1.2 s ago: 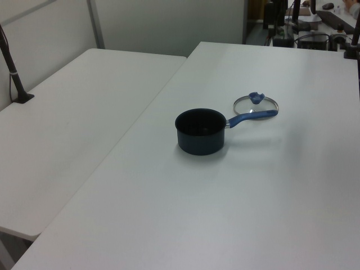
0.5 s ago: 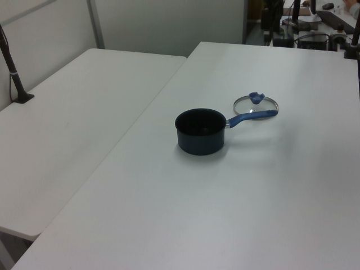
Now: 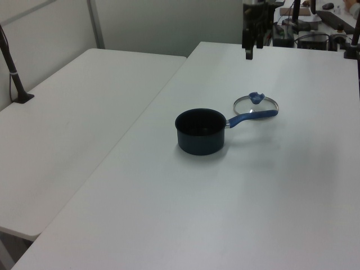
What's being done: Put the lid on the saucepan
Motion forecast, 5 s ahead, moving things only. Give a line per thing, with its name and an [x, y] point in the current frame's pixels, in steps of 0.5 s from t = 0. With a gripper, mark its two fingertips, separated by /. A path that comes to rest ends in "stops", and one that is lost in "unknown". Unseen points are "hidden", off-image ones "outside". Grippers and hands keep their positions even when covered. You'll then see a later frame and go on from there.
glass lid with blue knob: [256, 106] [256, 106] [256, 106] [256, 106] [256, 105] [254, 99] [249, 78] [228, 99] [214, 109] [207, 111] [204, 116]
gripper: [259, 51]/[250, 61] [254, 78]/[246, 89] [260, 93]/[254, 104] [262, 92]/[256, 102] [262, 96]/[258, 104] [260, 90]/[256, 97] [257, 67]/[252, 73] [235, 87]/[230, 95] [220, 96]/[215, 106] [216, 101]/[210, 110] [211, 105]/[205, 114]

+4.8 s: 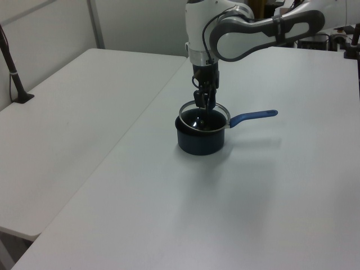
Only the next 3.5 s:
gripper: [212, 105]/[205, 114] [211, 107]/[204, 116] [209, 109]/[202, 119] [206, 110]/[198, 119] [204, 110]/[196, 118] [205, 110]/[195, 120] [209, 104]/[197, 118] [230, 75]/[218, 87]

